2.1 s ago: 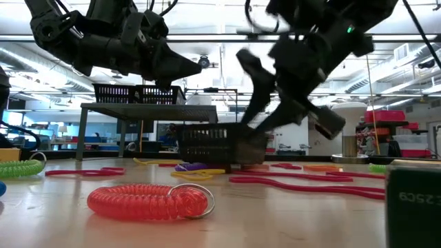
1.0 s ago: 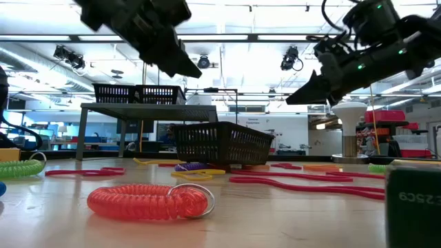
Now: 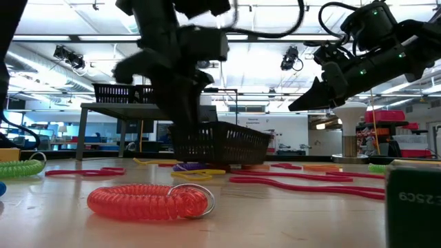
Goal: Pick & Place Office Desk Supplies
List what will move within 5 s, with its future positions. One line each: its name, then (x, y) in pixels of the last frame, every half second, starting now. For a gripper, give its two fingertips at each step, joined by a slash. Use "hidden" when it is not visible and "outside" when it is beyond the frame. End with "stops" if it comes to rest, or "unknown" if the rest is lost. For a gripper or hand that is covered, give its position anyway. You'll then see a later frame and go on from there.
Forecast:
black plastic basket: (220, 144) (214, 87) (210, 58) (199, 88) (196, 91) (196, 93) stops
robot's left gripper: (196, 135)/(191, 136) (210, 46)/(209, 46) (204, 60)/(204, 60) (197, 84)/(197, 84) (195, 86)/(195, 86) (195, 84)/(195, 85) (199, 82)/(199, 83) (197, 58)/(197, 58) (191, 69)/(191, 69) (201, 37)/(201, 36) (213, 63)/(213, 62)
robot's right gripper: (289, 109)/(289, 109) (289, 109)/(289, 110) (288, 108)/(288, 108) (288, 107)/(288, 107) (288, 107)/(288, 107) (288, 107)/(288, 107) (288, 107)/(288, 107) (288, 105)/(289, 105) (288, 105)/(289, 105) (289, 106)/(289, 106) (321, 126)/(323, 127)

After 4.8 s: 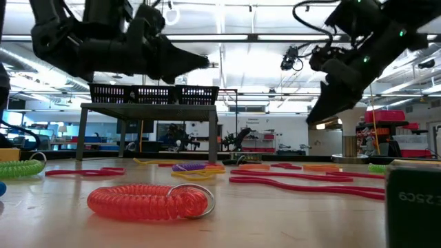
red rubber band: (358, 175) (358, 175) (358, 175) (358, 175) (358, 173) (358, 175) (357, 175) (357, 173) (348, 164) (296, 114) (226, 48)
robot's left gripper: (208, 61)/(208, 61) (210, 69)/(210, 69) (183, 82)/(183, 82) (183, 83)/(183, 82) (172, 84)/(172, 84) (161, 79)/(161, 78) stops
robot's right gripper: (308, 123)/(309, 123) (346, 140)/(345, 141) (363, 161)/(357, 159) (370, 177)/(366, 172) (360, 170)/(360, 170) (338, 132)/(338, 132) (366, 170)/(361, 168) (367, 178)/(367, 177) (358, 171)/(358, 172) (275, 84)/(275, 84) (218, 28)/(218, 28)

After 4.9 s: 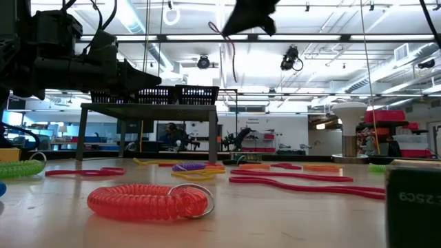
green coil keychain: (17, 168) (17, 168) (17, 168) (17, 168) (17, 168) (17, 168) (17, 168) (17, 168) (17, 168) (22, 169) (56, 121)
robot's left gripper: (161, 80)/(161, 80) (161, 80)/(161, 80) (161, 81)/(161, 81) (161, 82)/(161, 82) (161, 83)/(161, 83) (161, 83)/(161, 83) (177, 65)/(177, 64) (151, 78)/(150, 77) (50, 134)/(33, 131) (49, 166)/(29, 172) (52, 148)/(50, 148)
robot's right gripper: (223, 34)/(223, 35) (207, 31)/(207, 31) (199, 72)/(199, 72) (195, 75)/(200, 78) (216, 57)/(216, 57) (251, 73)/(251, 73) (273, 83)/(273, 84) (279, 91)/(279, 91) (280, 94)/(280, 95) stops

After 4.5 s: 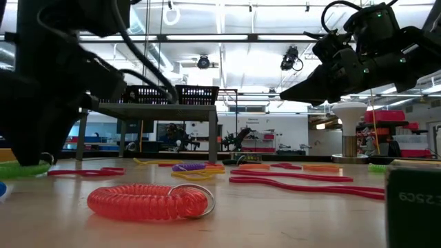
green coil keychain: (22, 169) (56, 121) (91, 72) (118, 34) hidden hidden hidden hidden hidden hidden hidden
robot's left gripper: (49, 166)/(29, 172) (52, 148)/(50, 148) (113, 60)/(113, 59) (114, 43)/(115, 43) (116, 85)/(116, 85) (114, 95)/(117, 95) (132, 72)/(135, 71) (165, 68)/(165, 67) (173, 65)/(173, 65) (193, 74)/(193, 73) (200, 97)/(200, 97)
robot's right gripper: (280, 96)/(280, 96) (280, 96)/(280, 96) (281, 96)/(280, 96) (280, 96)/(280, 96) (280, 94)/(280, 94) (280, 94)/(280, 94) (281, 97)/(280, 97) (280, 96)/(280, 96) (280, 96)/(280, 96) (284, 124)/(285, 124) (287, 139)/(295, 141)

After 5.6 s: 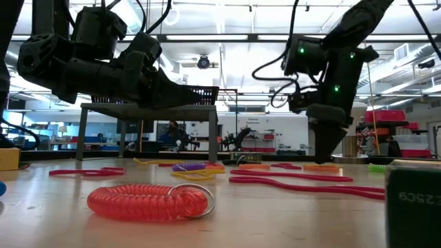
orange rubber band: (321, 168) (321, 168) (280, 121) (228, 61) (211, 80) hidden hidden hidden hidden hidden hidden
robot's left gripper: (201, 98)/(201, 98) (198, 105)/(198, 105) (182, 108)/(182, 108) (174, 106)/(174, 106) (174, 106)/(174, 106) (174, 106)/(174, 106) (174, 106)/(174, 106) (174, 108)/(174, 108) (178, 106)/(178, 106) (194, 91)/(194, 91) (202, 103)/(202, 103)
robot's right gripper: (319, 164)/(322, 163) (319, 168)/(320, 168) (296, 128)/(296, 128) (227, 55)/(227, 55) (204, 75)/(204, 75) (199, 76)/(203, 78) (184, 74)/(184, 74) (178, 32)/(178, 33) (246, 93)/(246, 93) (272, 114)/(272, 114) (275, 114)/(275, 114)

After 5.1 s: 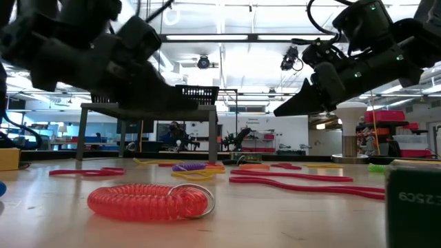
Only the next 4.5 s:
purple coil keychain: (189, 167) (189, 167) (189, 167) (189, 167) (189, 167) (190, 167) (175, 163) (150, 162) (141, 163) (141, 163)
robot's left gripper: (197, 108)/(197, 107) (178, 127)/(176, 129) (179, 144)/(175, 149) (202, 141)/(206, 141) (187, 146)/(189, 148) (193, 160)/(195, 163) (179, 163)/(179, 164) (155, 90)/(155, 90) (132, 82)/(131, 82) (150, 152)/(146, 153)

